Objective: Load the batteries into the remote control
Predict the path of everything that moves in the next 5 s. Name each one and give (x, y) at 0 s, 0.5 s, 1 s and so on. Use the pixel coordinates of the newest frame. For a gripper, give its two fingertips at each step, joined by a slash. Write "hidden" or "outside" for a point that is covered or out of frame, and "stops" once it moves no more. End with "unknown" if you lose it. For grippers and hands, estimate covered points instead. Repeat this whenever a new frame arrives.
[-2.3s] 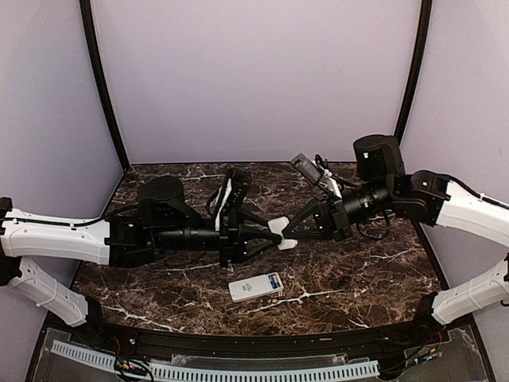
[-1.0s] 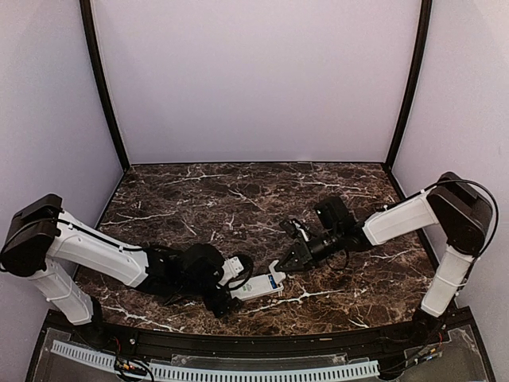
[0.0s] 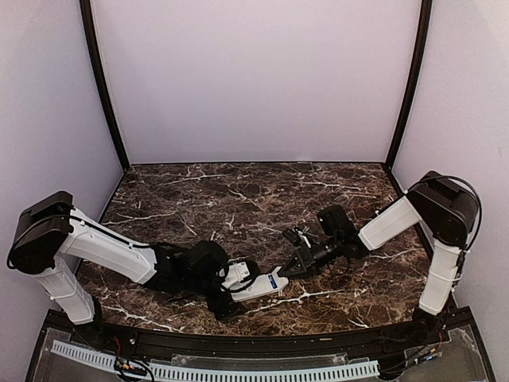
white remote control: (257, 286) (257, 286) (256, 286) (258, 288) (261, 289) (262, 290) (262, 292) (267, 298) (270, 306) stops
small white battery cover: (279, 278) (281, 280) (283, 283) (283, 284) (285, 285) (286, 285) (288, 289) (295, 298) (302, 302) stops
robot's left gripper: (235, 282)/(246, 311) (236, 282)/(247, 311) (238, 282)/(249, 311) (252, 284)/(257, 304) (253, 285)/(257, 303) (254, 286)/(258, 303) (255, 287)/(258, 305) (258, 293)/(260, 311) (263, 300)/(262, 318) (260, 300)/(262, 318) (258, 299)/(261, 318)
robot's right gripper: (280, 274)/(280, 275) (282, 275)/(284, 277) (283, 275)/(287, 278) (285, 276)/(287, 277) (288, 275)/(290, 276) (287, 275)/(288, 275) (291, 281)/(293, 282) (294, 277)/(297, 280) (305, 280)/(312, 282) (307, 295)/(314, 297) (299, 296)/(305, 298)

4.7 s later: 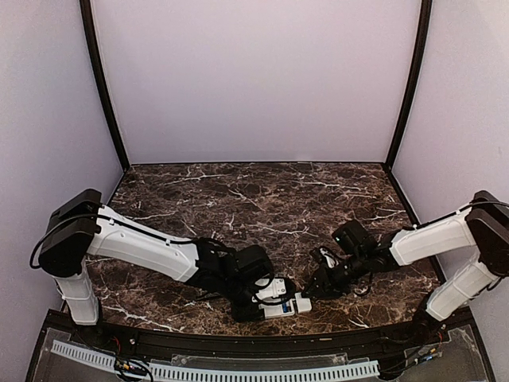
small white battery cover: (303, 302) (298, 303) (297, 303) stops
robot's left gripper: (259, 300)/(261, 319) (259, 300)/(261, 319) (258, 299)/(261, 318) (259, 297)/(264, 315) (259, 295)/(265, 316) (256, 295)/(262, 317) (245, 299)/(252, 322) (245, 298)/(252, 321) (246, 294)/(253, 316) (251, 296)/(257, 318) (253, 296)/(259, 318)
robot's right gripper: (303, 295)/(310, 297) (296, 299)/(302, 301) (297, 301)/(303, 302) (293, 299)/(298, 300) (293, 299)/(300, 298) (289, 294)/(297, 294) (285, 289)/(285, 289) (286, 297)/(286, 297) (287, 299)/(287, 299) stops

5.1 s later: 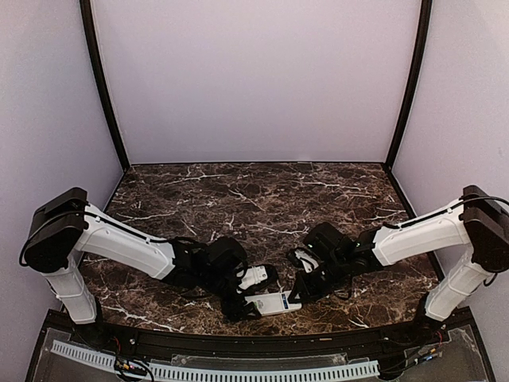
robot's left gripper: (253, 296)/(259, 318) (254, 296)/(260, 317) (253, 296)/(259, 317) (241, 284)/(248, 304) (219, 312)/(219, 313) (233, 315)/(234, 315) (240, 315)/(240, 315) stops
robot's right gripper: (289, 301)/(290, 301) (286, 300)/(287, 300) (283, 298)/(283, 298) (301, 288)/(301, 288) (307, 298)/(307, 298) (305, 301)/(305, 301) (296, 300)/(296, 300) (306, 302)/(306, 302) (293, 277)/(293, 277) (287, 299)/(287, 299) (306, 285)/(306, 285)

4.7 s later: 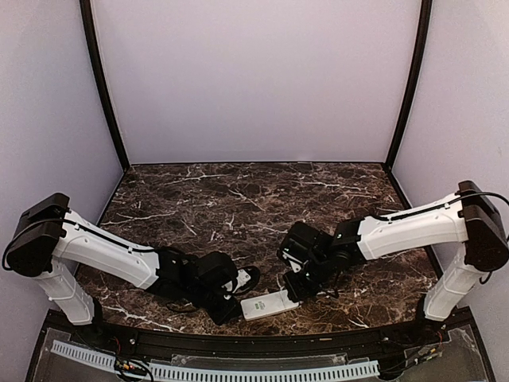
white remote control: (270, 304) (270, 304) (269, 304) (269, 305) (269, 305) (270, 307) (258, 261) (243, 213) (238, 208) (242, 219) (245, 249)
small white battery cover: (289, 298) (289, 298) (289, 299) (289, 300) (289, 301) (289, 304) (275, 273) (255, 241) (248, 240) (247, 244) hidden
robot's left gripper: (239, 313)/(239, 313) (239, 313)/(239, 313) (240, 314)/(240, 315) (222, 300)/(228, 307) (186, 254)/(214, 269) (174, 246)/(202, 260) (190, 239)/(209, 259) (235, 211)/(235, 245) (247, 206)/(246, 226) (244, 214)/(247, 230) (233, 265)/(244, 278)
robot's right gripper: (289, 297)/(289, 297) (311, 292)/(311, 292) (296, 300)/(296, 300) (293, 288)/(307, 281) (252, 321)/(251, 295) (251, 320)/(248, 303) (237, 283)/(239, 266) (228, 189)/(230, 173) (227, 194)/(228, 180) (238, 193)/(250, 174) (307, 202)/(337, 194)

